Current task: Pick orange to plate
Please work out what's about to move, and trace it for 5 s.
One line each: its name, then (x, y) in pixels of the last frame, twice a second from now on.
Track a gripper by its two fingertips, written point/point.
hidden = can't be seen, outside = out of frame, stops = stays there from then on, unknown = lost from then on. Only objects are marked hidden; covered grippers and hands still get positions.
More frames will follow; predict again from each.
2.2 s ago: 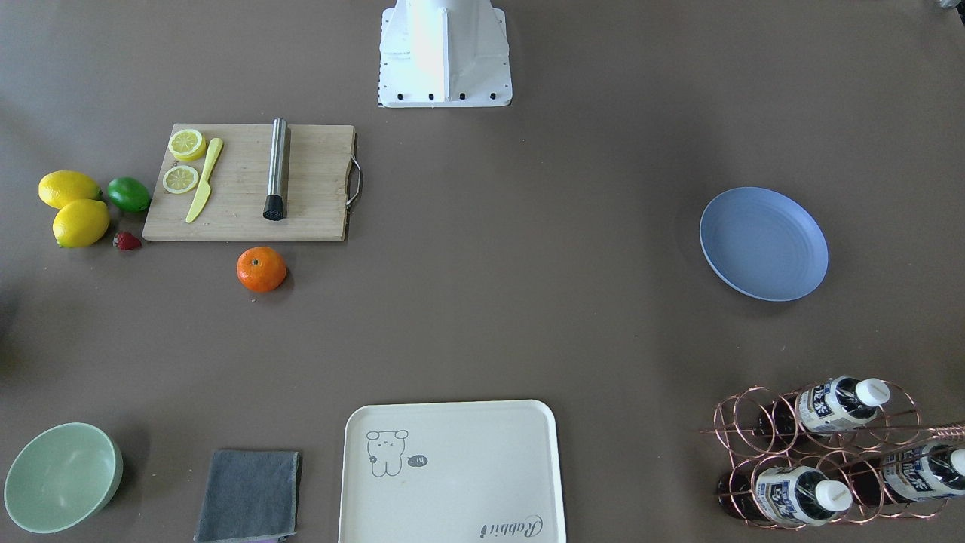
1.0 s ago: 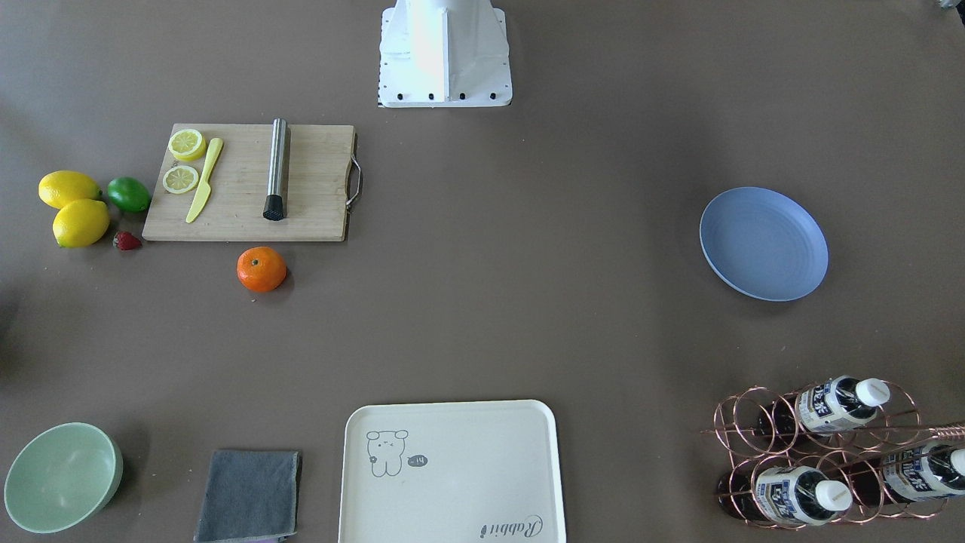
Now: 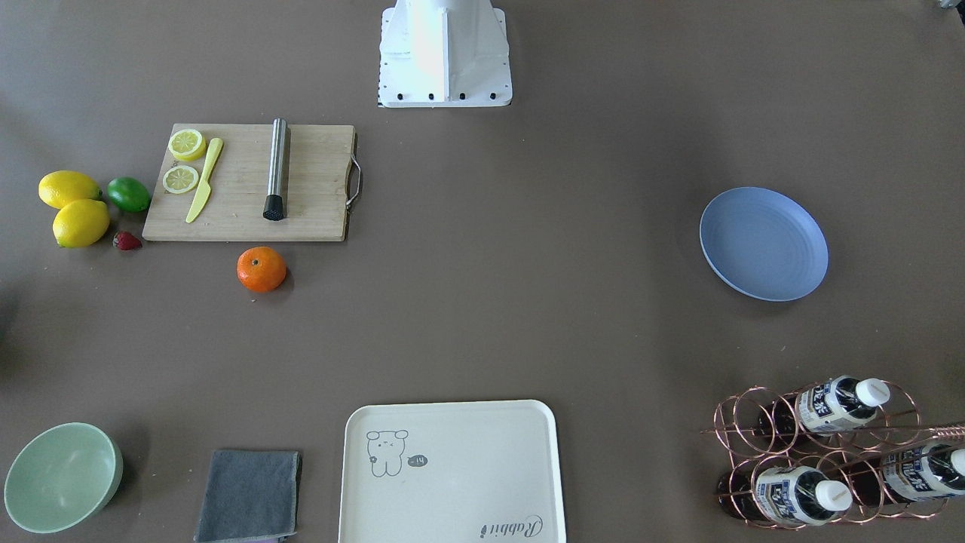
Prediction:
robot's left gripper: outside outside outside outside outside outside outside outside/(950, 248) (943, 278)/(887, 259) (865, 269)/(821, 252) (846, 260)/(805, 244)
robot's right gripper: outside outside outside outside outside outside outside outside outside outside (30, 267)/outside

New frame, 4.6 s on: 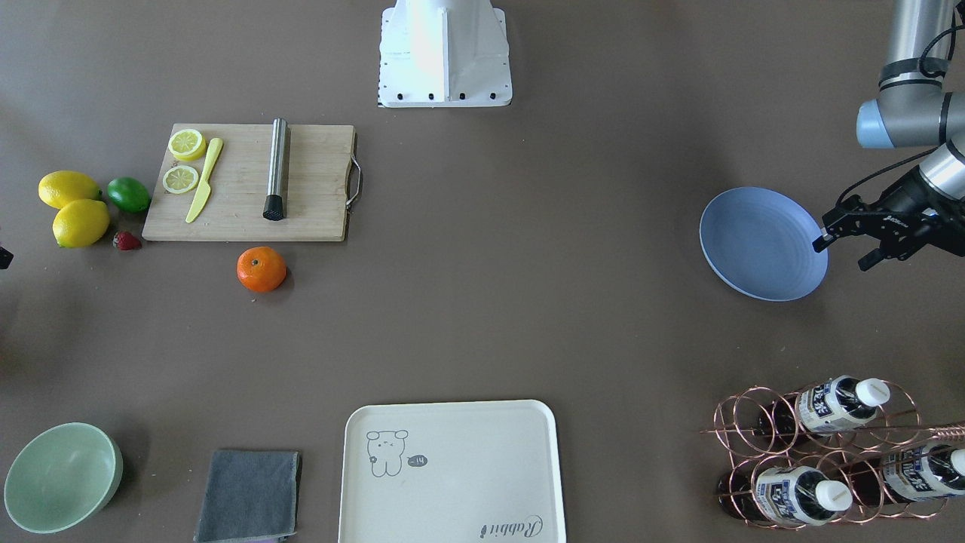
blue plate: (763, 243) (763, 243) (745, 235) (715, 223) (685, 211) (625, 207) (538, 211) (452, 214) (451, 220) stops
robot's left gripper: (859, 266)/(816, 249) (841, 259)/(800, 243) (817, 254)/(795, 245) (797, 232)/(795, 231) (768, 215)/(767, 214) (685, 232)/(683, 231) (575, 227)/(573, 226) (519, 212)/(516, 212) (514, 212)/(512, 212) (529, 215)/(501, 210) (549, 223)/(502, 215)
robot's right gripper: (5, 262)/outside (35, 269)/outside (44, 273)/outside (46, 272)/outside (68, 273)/(5, 279) (150, 282)/(90, 284) (193, 283)/(134, 283) (225, 278)/(167, 278) (246, 269)/(189, 271) (255, 267)/(198, 269) (273, 265)/(217, 267)

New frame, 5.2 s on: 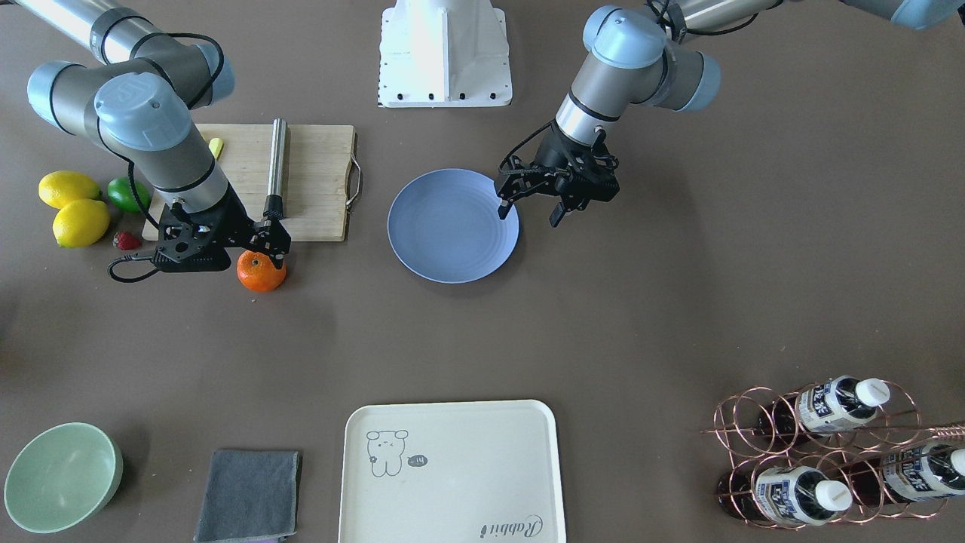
orange: (261, 268) (262, 268) (266, 268) (312, 247) (358, 226) (396, 214) (429, 207) (439, 213) (448, 218) stops
robot's left gripper: (550, 224)/(503, 216) (550, 224)/(503, 217) (549, 222)/(502, 214) (569, 231)/(520, 221) (646, 259)/(593, 246) (709, 272)/(652, 260) (735, 274)/(678, 265) (757, 275)/(700, 266) (771, 273)/(714, 263) (806, 263)/(749, 250) (942, 241)/(876, 227)
robot's right gripper: (278, 265)/(222, 267) (286, 270)/(232, 270) (286, 270)/(243, 270) (308, 258)/(262, 259) (378, 228)/(333, 227) (434, 203)/(391, 203) (451, 210)/(410, 209) (464, 219)/(424, 219) (475, 219)/(428, 219) (468, 208)/(414, 205) (371, 212)/(308, 210)

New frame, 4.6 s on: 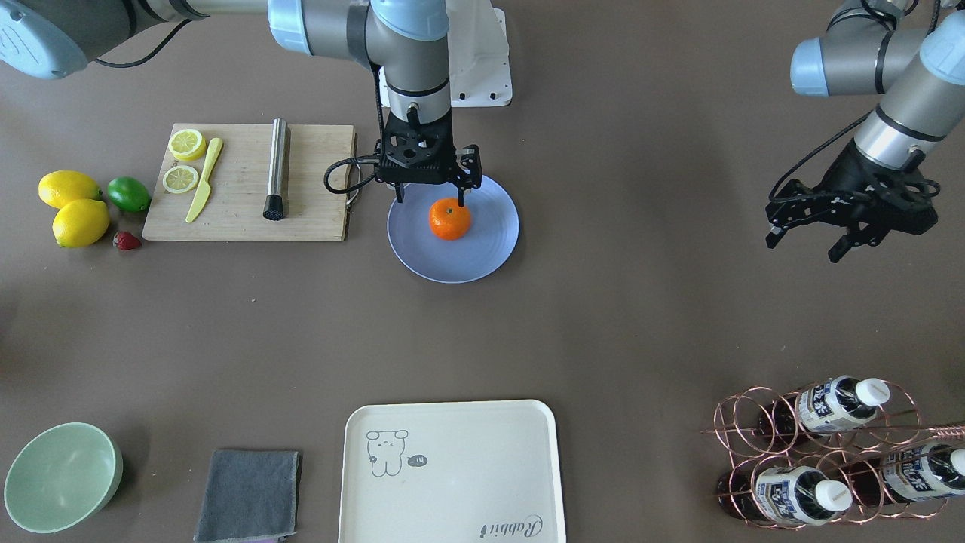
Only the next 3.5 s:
robot's left gripper: (829, 258)/(771, 245) outside/(910, 221) outside outside outside stops
robot's right gripper: (457, 205)/(402, 202) (330, 215)/(265, 214) (105, 224)/(30, 230) outside outside outside stops

